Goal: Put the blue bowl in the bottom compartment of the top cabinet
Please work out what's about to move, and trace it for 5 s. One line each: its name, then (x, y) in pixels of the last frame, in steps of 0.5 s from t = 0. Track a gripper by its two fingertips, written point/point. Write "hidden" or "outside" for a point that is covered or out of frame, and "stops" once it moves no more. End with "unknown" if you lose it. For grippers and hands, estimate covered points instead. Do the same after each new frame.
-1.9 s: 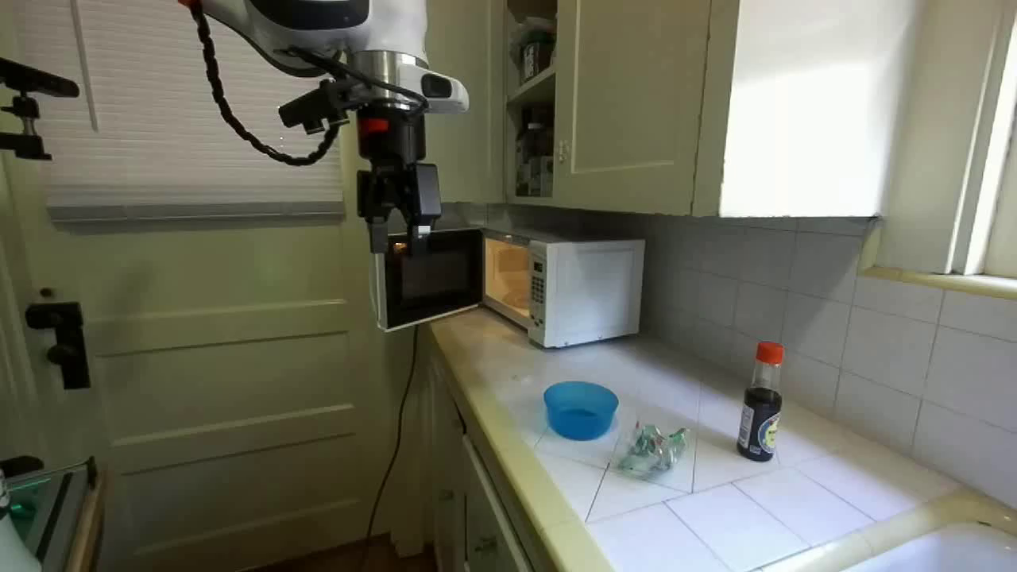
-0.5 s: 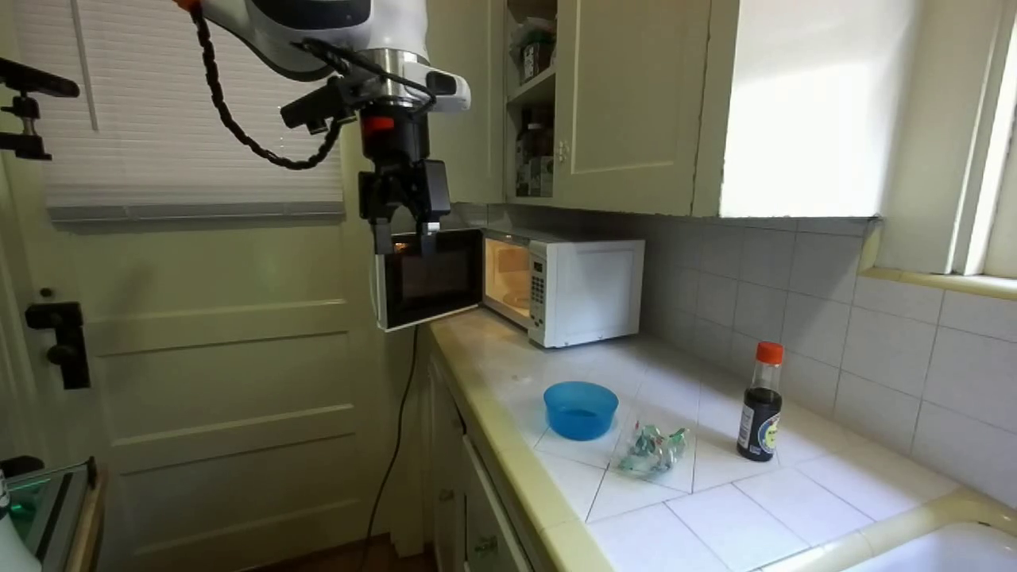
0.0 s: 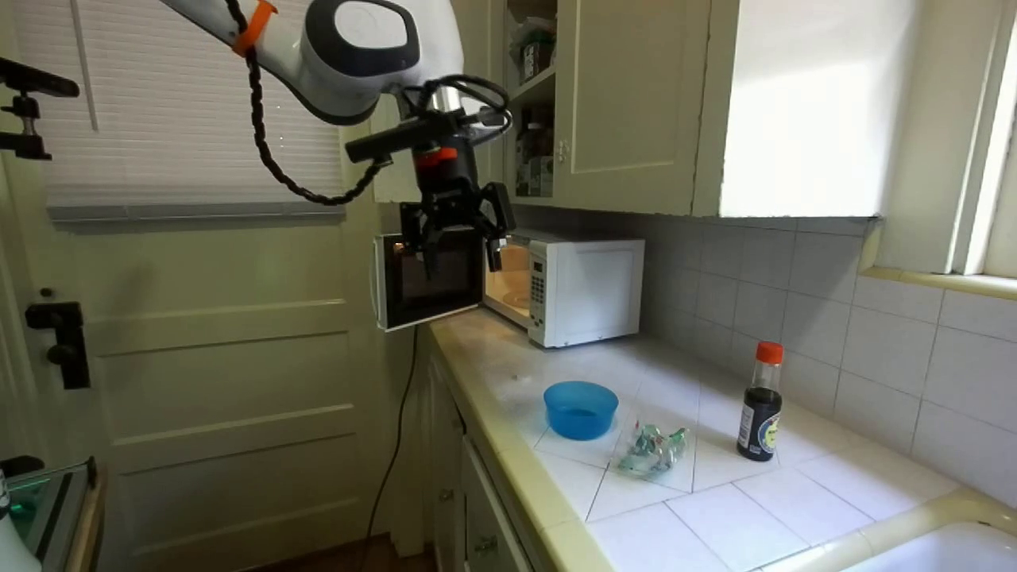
blue bowl: (580, 408) (580, 408) (580, 408) (580, 408) (580, 408) (580, 408) (580, 408) (572, 403) (539, 370) (518, 316) (526, 265)
gripper: (494, 271)/(436, 279) (529, 325)/(470, 327) (541, 336)/(481, 334) (555, 360)/(497, 357) (568, 383)/(515, 378) (565, 405)/(523, 397) (553, 408)/(542, 406) (545, 395)/(543, 395) (507, 365)/(505, 365) (484, 321)/(482, 321) (509, 261)/(507, 262)

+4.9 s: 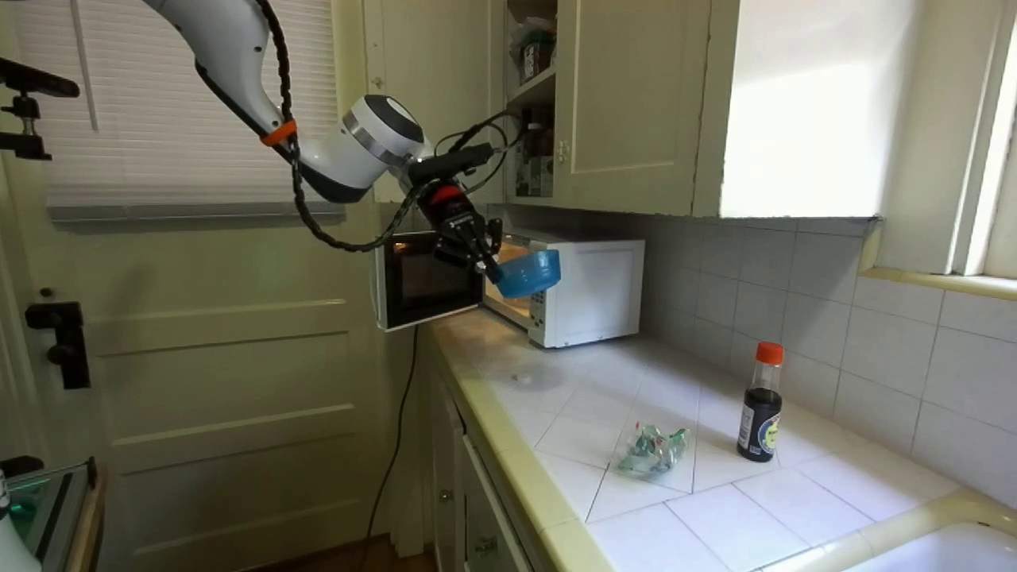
blue bowl: (528, 273) (523, 243) (510, 238) (497, 235) (494, 204) (500, 179) (514, 171) (530, 166) (545, 161) (553, 164) hidden
gripper: (501, 278)/(499, 279) (506, 245)/(505, 246) (484, 253)/(483, 254) (486, 247)/(485, 248) (481, 207)/(480, 208) (494, 179)/(494, 179) (507, 177)/(507, 178) (520, 172)/(519, 173) (538, 168)/(537, 169) (547, 172)/(547, 173) (551, 176)/(551, 177)

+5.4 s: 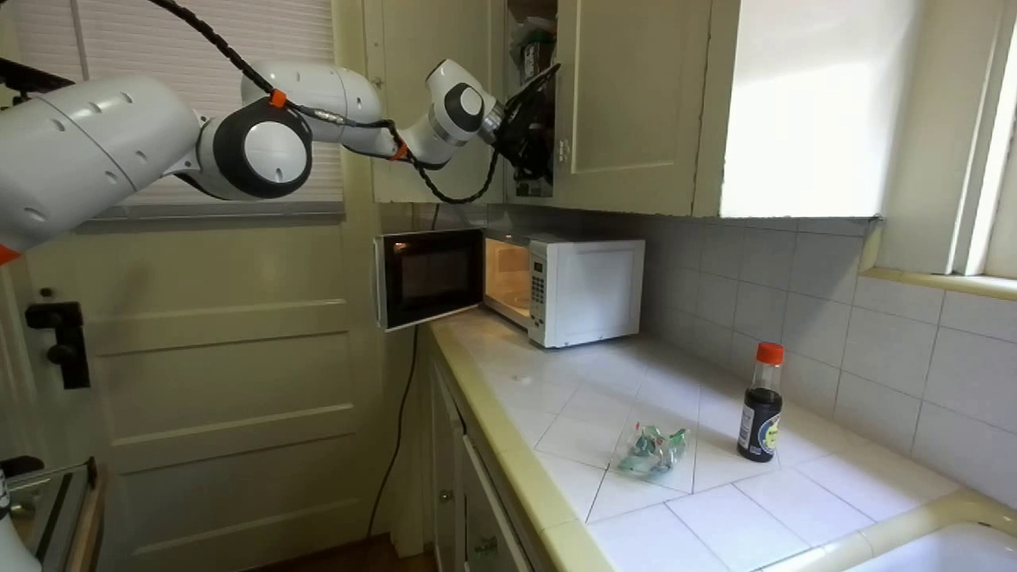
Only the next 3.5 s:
gripper: (555, 180)/(554, 181) (555, 184)/(554, 185) (554, 189)/(553, 190) (553, 185)/(549, 193) (554, 177)/(543, 198) (539, 161)/(529, 184) (501, 141)/(488, 162) (500, 127)/(474, 148)

